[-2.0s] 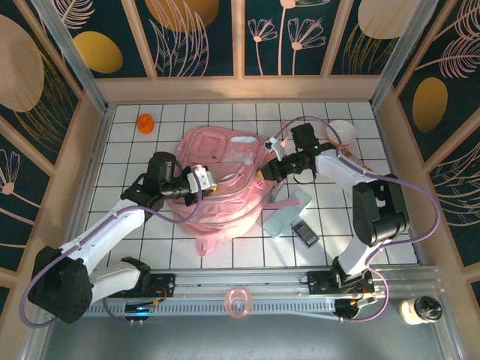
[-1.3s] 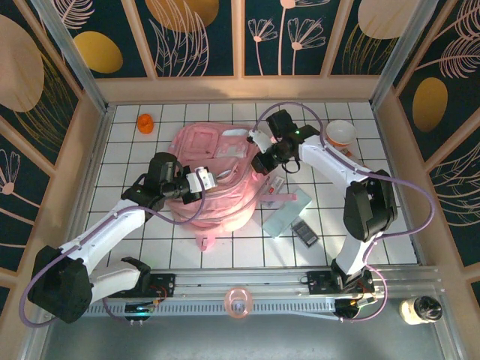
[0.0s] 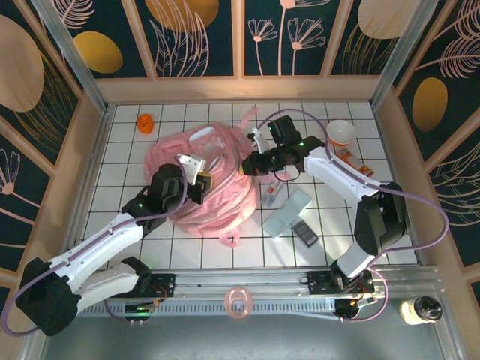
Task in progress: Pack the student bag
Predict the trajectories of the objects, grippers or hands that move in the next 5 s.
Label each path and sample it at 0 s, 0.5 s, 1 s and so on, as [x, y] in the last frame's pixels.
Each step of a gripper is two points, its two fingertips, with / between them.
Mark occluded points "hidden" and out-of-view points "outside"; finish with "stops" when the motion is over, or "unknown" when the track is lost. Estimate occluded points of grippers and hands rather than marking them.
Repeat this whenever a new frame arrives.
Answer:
pink backpack: [203, 180] [199, 176] [201, 169] [206, 170] [213, 176] [211, 176] [211, 177] [209, 177] stops
robot's left gripper: [209, 175]/[209, 175] [212, 164]/[212, 164] [218, 159]/[218, 159] [222, 162]/[222, 162] [222, 169]/[222, 169] [218, 170]/[218, 170] [212, 160]/[217, 168] [203, 188]/[211, 189] [211, 202]/[219, 200] [212, 196]/[213, 196] [208, 199]/[211, 198]
robot's right gripper: [241, 171]/[241, 171] [235, 169]/[235, 169] [227, 179]/[229, 179] [248, 165]/[255, 167] [233, 169]/[240, 174] [232, 173]/[240, 180] [230, 172]/[230, 172] [225, 171]/[226, 171] [224, 172]/[225, 172] [222, 172]/[222, 172] [220, 173]/[221, 173]

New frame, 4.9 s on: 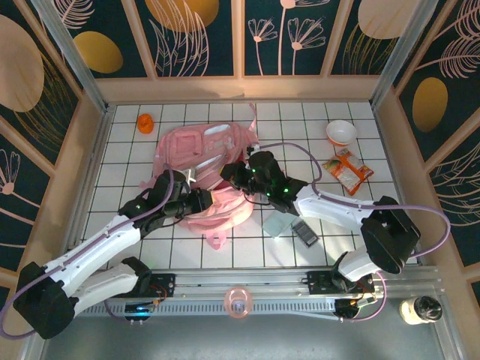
pink backpack: [206, 177] [206, 177] [207, 177] [207, 177] [209, 177] [217, 176] [220, 175] [224, 173] [227, 174] [231, 177] [234, 182]
robot's left gripper: [208, 198]/[211, 197] [207, 199]/[207, 199] [196, 200]/[196, 200] [197, 201]/[202, 200] [196, 201]/[196, 200] [202, 200]/[202, 200] [206, 196]/[206, 196] [190, 187]/[191, 187] [196, 190]/[197, 190] [182, 175]/[182, 175] [165, 159]/[177, 156]
robot's right gripper: [221, 172]/[221, 172] [219, 175]/[220, 175] [225, 171]/[225, 171] [224, 171]/[225, 171] [225, 171]/[225, 171] [226, 167]/[232, 173] [218, 177]/[218, 177] [235, 152]/[236, 153] [228, 164]/[229, 165] [232, 151]/[232, 151] [231, 143]/[232, 144]

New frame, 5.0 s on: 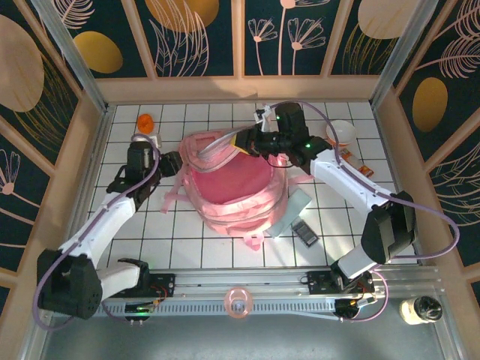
pink backpack: [234, 182] [218, 176] [204, 157] stops
robot's left gripper: [166, 159]/[177, 156] [152, 156]/[167, 151] [158, 167]/[171, 162] [165, 180]/[177, 174] [166, 177]/[178, 172] [178, 176]/[189, 172] [186, 176]/[197, 172] stops
robot's right gripper: [232, 143]/[232, 144] [209, 144]/[209, 145] [198, 157]/[204, 162] [208, 175]/[218, 182] [210, 172]/[221, 179] [264, 178]/[276, 186] [287, 218]/[301, 228] [286, 231]/[301, 241] [283, 236]/[300, 246] [276, 224]/[293, 234] [272, 211]/[290, 221]

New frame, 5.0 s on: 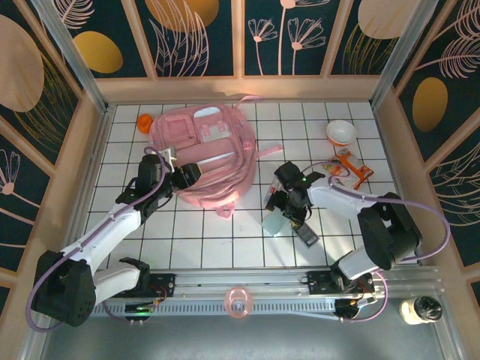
pink backpack: [203, 155] [203, 155] [203, 155] [202, 152] [205, 155] [209, 160] [212, 164] stops
light blue pencil case: [286, 211] [289, 208] [292, 206] [293, 206] [271, 195] [244, 181] [224, 170] [216, 166] [212, 172] hidden hidden
robot's left gripper: [186, 172]/[198, 168] [183, 171]/[196, 171] [193, 160]/[206, 174] [202, 166]/[206, 172] [199, 152]/[199, 152] [202, 144]/[202, 144] [204, 143]/[204, 143] [203, 142]/[203, 142] [203, 143]/[203, 143] [202, 143]/[203, 143] [200, 144]/[200, 144]
robot's right gripper: [272, 211]/[290, 221] [278, 207]/[293, 214] [280, 205]/[295, 212] [281, 203]/[295, 210] [277, 195]/[291, 202] [244, 183]/[257, 190] [213, 172]/[223, 182] [212, 164]/[222, 178] [211, 184]/[217, 192] [194, 163]/[198, 169] [211, 164]/[217, 171]

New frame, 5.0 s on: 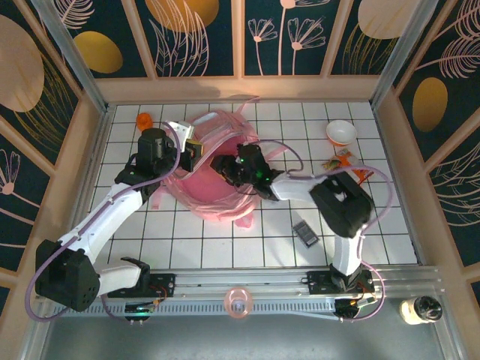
small clear stationery case with red label: [275, 188] [275, 188] [275, 188] [275, 188] [279, 188] [280, 186] [281, 185] [274, 182] [232, 173] [210, 169] [213, 170]
robot's right gripper: [211, 164]/[217, 171] [266, 163]/[277, 172] [285, 191]/[300, 200] [270, 180]/[284, 187] [274, 184]/[284, 188] [283, 189]/[287, 190] [289, 190]/[292, 192] [269, 174]/[271, 176] [211, 159]/[213, 162] [207, 159]/[213, 165] [222, 163]/[230, 168]

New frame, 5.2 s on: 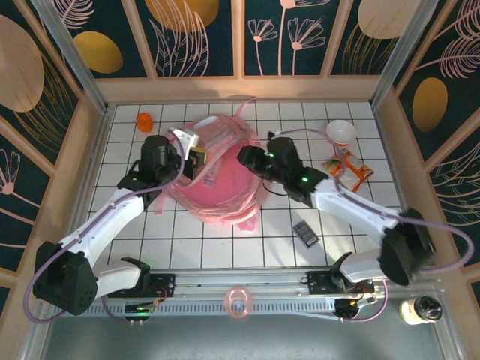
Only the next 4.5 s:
pink backpack: [215, 169] [211, 168] [211, 169] [211, 169] [211, 169] [211, 169] [211, 165] [216, 161] [222, 159] [222, 159]
robot's left gripper: [204, 152]/[204, 152] [226, 192]/[226, 192] [204, 150]/[220, 155] [167, 183]/[180, 175] [165, 188]/[175, 178] [164, 188]/[173, 178] [163, 187]/[173, 177] [166, 180]/[178, 173] [180, 183]/[189, 176] [187, 178]/[195, 172]
robot's right gripper: [239, 154]/[247, 160] [269, 159]/[279, 164] [262, 156]/[280, 152] [234, 202]/[236, 182] [229, 212]/[225, 193] [228, 220]/[222, 200] [225, 208]/[224, 206] [246, 179]/[246, 179] [255, 183]/[255, 183] [255, 183]/[254, 183]

